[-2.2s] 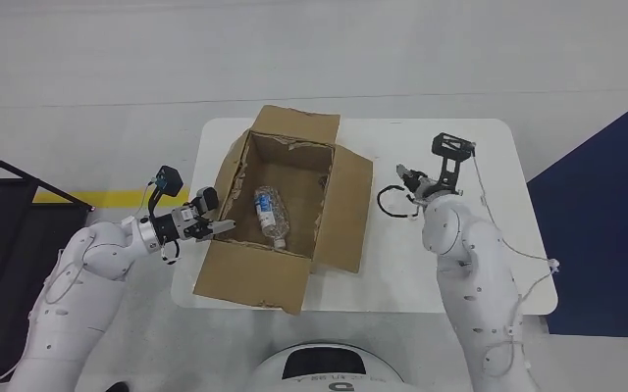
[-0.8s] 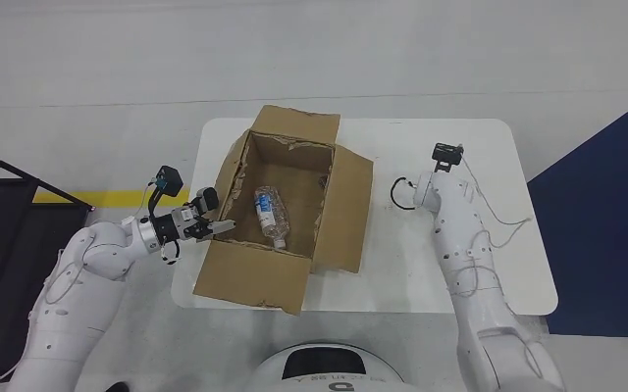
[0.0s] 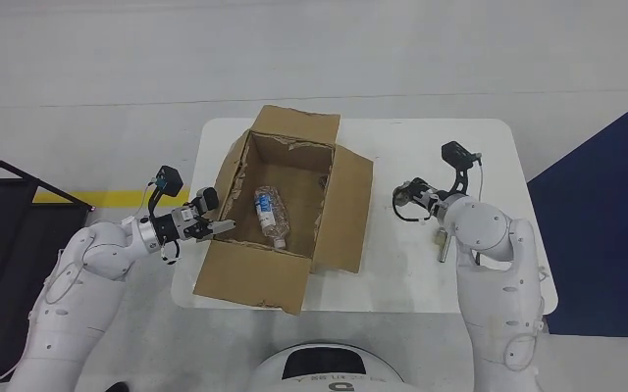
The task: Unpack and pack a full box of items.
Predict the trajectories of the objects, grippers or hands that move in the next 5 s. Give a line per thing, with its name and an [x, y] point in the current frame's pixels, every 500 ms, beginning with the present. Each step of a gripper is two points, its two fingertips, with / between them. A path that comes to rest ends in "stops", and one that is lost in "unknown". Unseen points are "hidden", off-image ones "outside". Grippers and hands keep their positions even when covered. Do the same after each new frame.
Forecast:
dark metal ring: [400, 196] [346, 181] [283, 190] hidden hidden hidden [290, 211] stops
robot's right gripper: [404, 182]/[405, 182] [310, 161]/[311, 161] [278, 180]/[279, 180] [288, 193]/[290, 193] [263, 143]/[314, 146] [388, 143]/[429, 168] [388, 143]/[429, 168] [388, 143]/[429, 168] [389, 174]/[435, 189] [419, 205]/[455, 217] [431, 218]/[453, 226]

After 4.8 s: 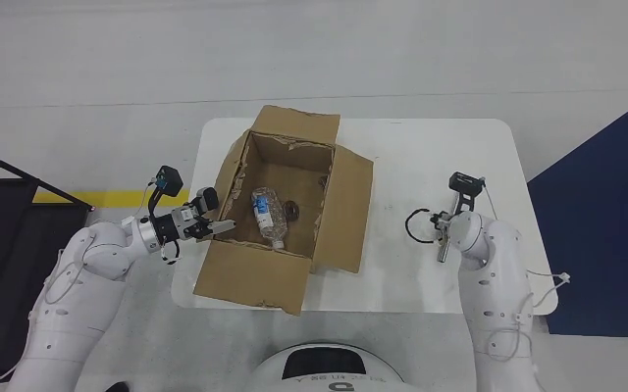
small brass fitting: [441, 235] [440, 235] [435, 222] [423, 203] [363, 186] hidden hidden hidden [317, 186] stops
robot's right gripper: [428, 214]/[452, 222] [425, 224]/[443, 230] [429, 227]/[433, 228] [414, 191]/[416, 192] [391, 183]/[394, 183] [279, 190]/[282, 188] [296, 203]/[301, 201] [296, 157]/[347, 155] [421, 195]/[466, 215] [430, 211]/[464, 228] [440, 221]/[450, 226]

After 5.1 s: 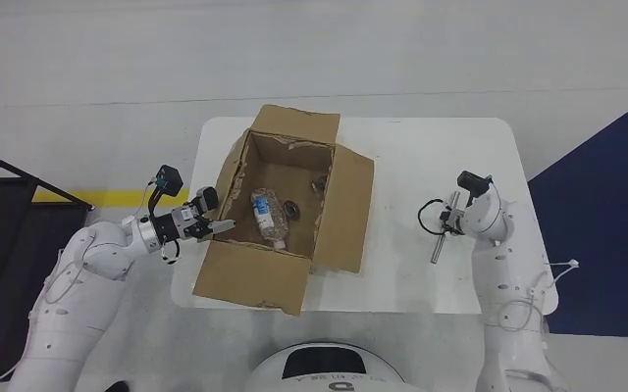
silver rod with black band: [446, 227] [434, 190] [322, 173] [289, 196] [305, 202] [311, 205] stops
robot's right gripper: [445, 221]/[446, 222] [432, 182]/[433, 182] [317, 167]/[317, 167] [283, 191]/[284, 191] [271, 195]/[293, 192] [306, 167]/[344, 165] [339, 157]/[371, 166] [340, 98]/[362, 127] [340, 83]/[342, 116] [332, 109]/[327, 134] [303, 140]/[315, 153]

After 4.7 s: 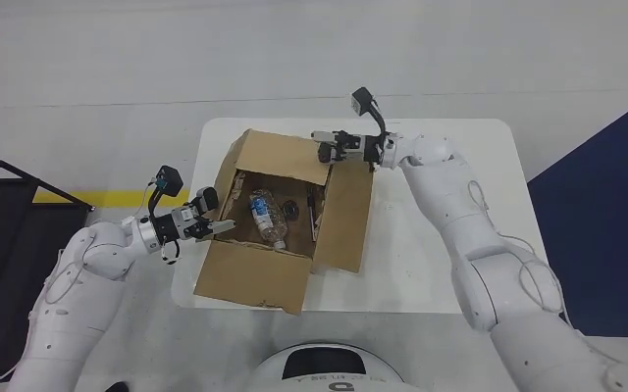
robot's left gripper: [216, 192]/[235, 224] [214, 191]/[234, 223] [186, 209]/[211, 258] [167, 223]/[195, 273] [171, 205]/[197, 260] [187, 184]/[213, 227] [185, 203]/[209, 248] [203, 203]/[223, 256] [213, 176]/[242, 218] [193, 166]/[225, 198] [143, 181]/[177, 196]
robot's right gripper: [314, 135]/[319, 150] [301, 137]/[313, 149] [291, 134]/[308, 145] [284, 133]/[304, 144] [286, 130]/[306, 142] [299, 121]/[314, 133] [311, 123]/[322, 133] [308, 120]/[321, 130] [325, 133]/[327, 133] [288, 193]/[305, 183] [284, 222]/[296, 207]

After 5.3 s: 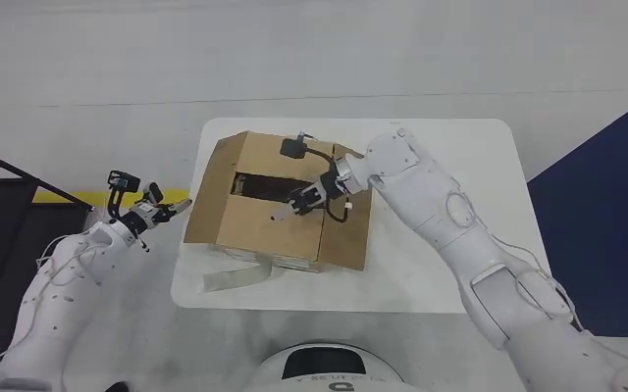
brown cardboard box: [279, 202] [283, 202] [287, 201] [291, 201] [292, 201] [295, 202] [290, 201] [275, 199] stops
robot's left gripper: [155, 186]/[191, 201] [175, 188]/[207, 210] [191, 163]/[212, 196] [217, 174]/[242, 207] [226, 177]/[250, 211] [231, 178]/[254, 211] [232, 178]/[255, 211] [222, 179]/[245, 212] [205, 181]/[227, 215] [188, 182]/[214, 213] [211, 218]/[230, 266]
robot's right gripper: [273, 219]/[293, 205] [268, 202]/[287, 191] [288, 162]/[296, 158] [314, 142]/[326, 142] [366, 133]/[371, 144] [370, 164]/[372, 193] [389, 161]/[366, 182] [319, 157]/[316, 179] [291, 152]/[305, 172] [278, 166]/[302, 180] [276, 156]/[302, 172]

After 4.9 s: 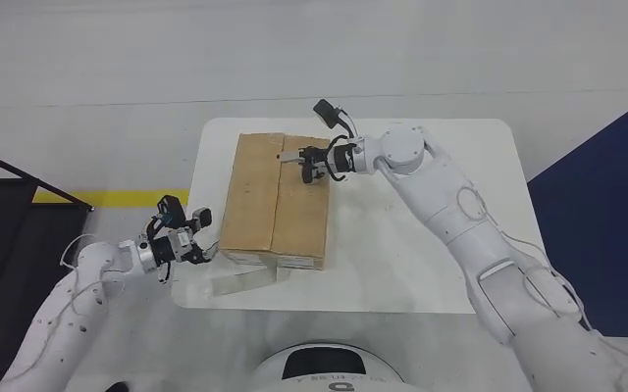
brown cardboard box: [275, 201] [279, 201] [279, 201] [280, 191] [283, 185] [287, 186] [293, 191] [293, 191] [298, 183] [301, 180] [303, 179]
robot's left gripper: [208, 209]/[228, 252] [197, 222]/[217, 278] [207, 207]/[232, 259] [183, 181]/[223, 219] [217, 193]/[245, 238] [225, 187]/[254, 236] [236, 205]/[262, 259] [225, 189]/[259, 240] [230, 175]/[264, 223] [243, 185]/[271, 231] [260, 190]/[282, 234]
robot's right gripper: [278, 156]/[303, 172] [272, 155]/[299, 170] [275, 154]/[301, 170] [278, 155]/[302, 171] [279, 152]/[303, 169] [282, 151]/[305, 169] [284, 151]/[306, 168] [309, 138]/[318, 155] [346, 151]/[349, 155] [353, 152]/[355, 152] [355, 150]/[356, 152]

